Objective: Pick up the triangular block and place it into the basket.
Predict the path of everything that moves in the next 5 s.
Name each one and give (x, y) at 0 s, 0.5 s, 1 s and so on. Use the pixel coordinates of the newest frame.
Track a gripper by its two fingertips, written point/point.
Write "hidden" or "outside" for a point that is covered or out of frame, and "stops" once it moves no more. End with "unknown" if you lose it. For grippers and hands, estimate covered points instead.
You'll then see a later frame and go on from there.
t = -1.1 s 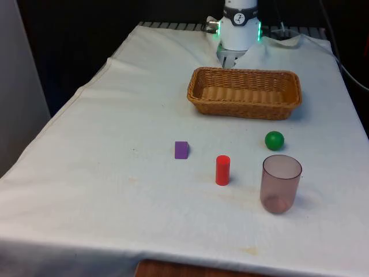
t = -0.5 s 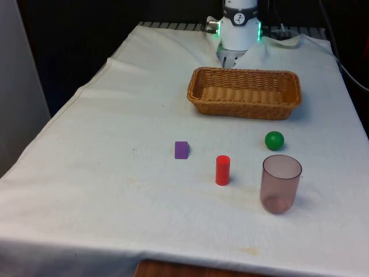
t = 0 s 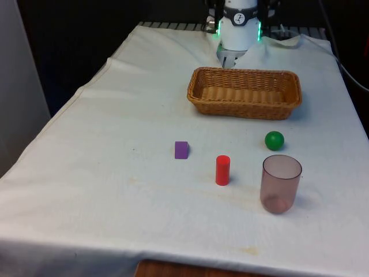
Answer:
purple triangular block: (182, 150) (182, 150) (182, 150) (182, 150) (182, 150) (182, 150) (182, 150) (182, 150) (178, 149) (174, 147) (174, 133)
black two-finger gripper: (216, 30)/(263, 33) (204, 52)/(250, 56) (193, 74)/(237, 78) (181, 96)/(224, 101) (176, 113)/(217, 117) (170, 126)/(211, 130) (160, 135)/(199, 139) (156, 141)/(195, 145) (159, 143)/(189, 146) (164, 144)/(183, 146) (166, 132)/(182, 134)

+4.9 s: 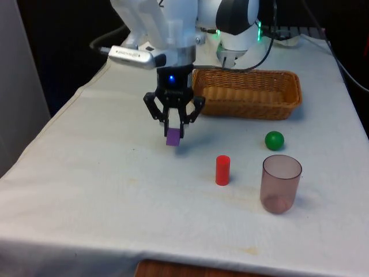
purple triangular block: (174, 137) (175, 117) (183, 96) (193, 89) (203, 81) (213, 74) (225, 74) (234, 83) (236, 91) (234, 93) (234, 93)
black two-finger gripper: (166, 136)/(182, 138) (167, 117)/(183, 118) (175, 97)/(191, 98) (186, 90)/(201, 90) (196, 82)/(211, 83) (206, 75)/(221, 75) (219, 76)/(233, 76) (227, 84)/(241, 84) (229, 91)/(246, 91) (225, 92)/(251, 92) (222, 88)/(256, 87)

